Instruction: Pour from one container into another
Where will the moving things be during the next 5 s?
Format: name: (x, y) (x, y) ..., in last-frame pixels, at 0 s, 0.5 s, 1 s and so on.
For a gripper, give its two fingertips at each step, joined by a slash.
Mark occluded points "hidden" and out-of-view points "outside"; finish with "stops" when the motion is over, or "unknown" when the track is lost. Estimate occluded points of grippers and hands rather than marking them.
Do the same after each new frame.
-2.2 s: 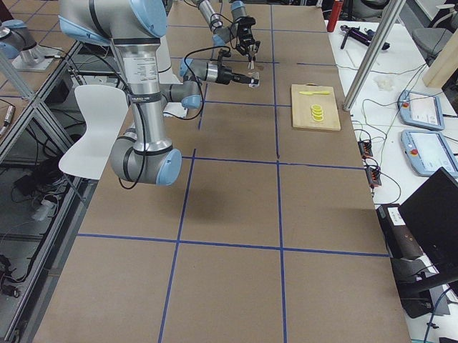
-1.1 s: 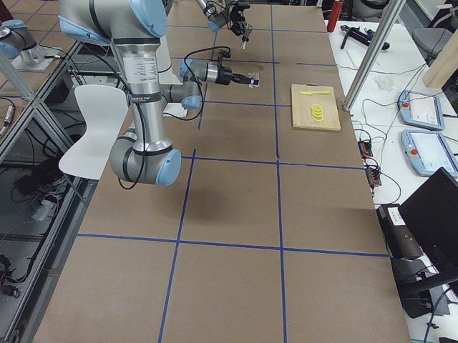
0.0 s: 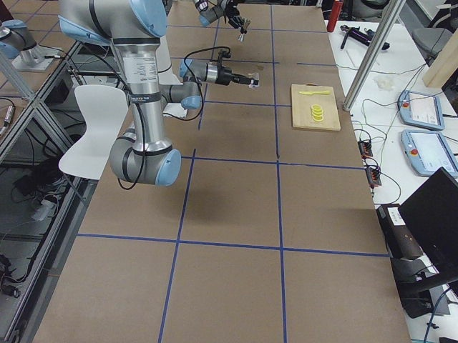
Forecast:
steel jigger: (243, 31) (240, 35) (238, 38) (238, 38) (238, 40) (239, 42) (239, 44) (239, 45) stops
robot's left gripper: (245, 35)/(243, 35) (241, 42)/(239, 42) (239, 43)/(237, 43) (240, 42)/(239, 42) (241, 44)/(240, 45) (241, 45)/(240, 47) (241, 46)/(240, 48) (241, 48)/(239, 49) stops

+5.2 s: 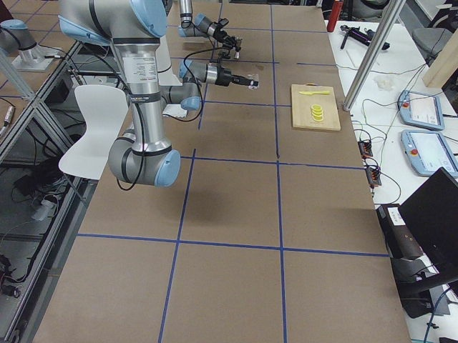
robot's left gripper: (240, 52)/(238, 53) (240, 52)/(238, 54) (240, 53)/(238, 54) (240, 53)/(238, 54) (240, 53)/(238, 54) (240, 53)/(238, 54) (240, 53)/(238, 55) (240, 53)/(238, 55) (240, 52)/(237, 55) (242, 47)/(236, 53) (244, 43)/(238, 48)

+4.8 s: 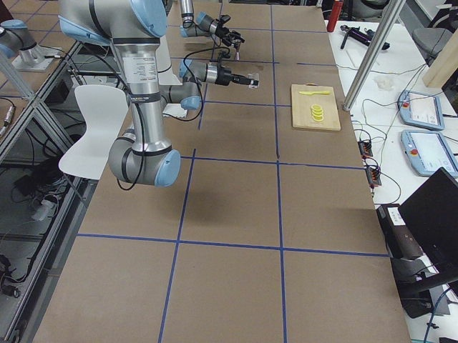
small clear glass cup: (253, 81) (253, 80) (253, 80) (253, 80) (253, 80) (253, 80) (253, 80) (252, 81) (252, 86) (250, 100) (249, 120)
robot's left gripper: (243, 44)/(237, 50) (244, 41)/(238, 46) (249, 36)/(242, 41) (263, 27)/(254, 33) (273, 14)/(266, 19) (276, 11)/(270, 19) outside/(268, 9) (261, 2)/(258, 9) (255, 3)/(253, 9) stops
robot's right gripper: (255, 82)/(258, 84) (255, 82)/(258, 83) (255, 82)/(258, 83) (254, 82)/(258, 83) (254, 82)/(258, 83) (254, 82)/(258, 83) (254, 82)/(258, 83) (254, 81)/(258, 83) (254, 81)/(257, 84) (253, 102)/(255, 107) (252, 120)/(254, 125)

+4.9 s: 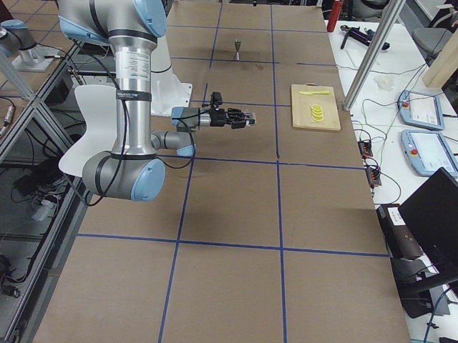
small clear glass cup: (249, 118) (246, 133) (244, 147) (243, 153) (241, 158) stops
robot's right gripper: (252, 116)/(255, 122) (249, 132)/(251, 138) (247, 146)/(249, 153) (246, 153)/(248, 160) (245, 158)/(246, 165) (243, 159)/(244, 167) (241, 159)/(242, 167) (241, 158)/(241, 166) (238, 154)/(240, 168) (241, 149)/(242, 164) (244, 136)/(246, 151)

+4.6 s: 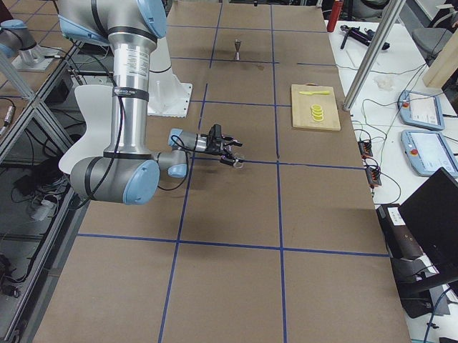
robot's left gripper: (256, 3)/(255, 9) (257, 3)/(255, 9) (257, 3)/(255, 9) (256, 3)/(255, 8) (257, 2)/(255, 8) (256, 2)/(254, 8) (253, 3)/(251, 8) (250, 3)/(249, 8) (249, 2)/(248, 8) outside/(249, 4) outside
robot's right gripper: (242, 146)/(243, 160) (246, 134)/(248, 149) (265, 138)/(268, 154) (274, 165)/(280, 183) (263, 194)/(269, 217) (238, 218)/(241, 243) (230, 227)/(232, 252) (243, 217)/(246, 241) stops

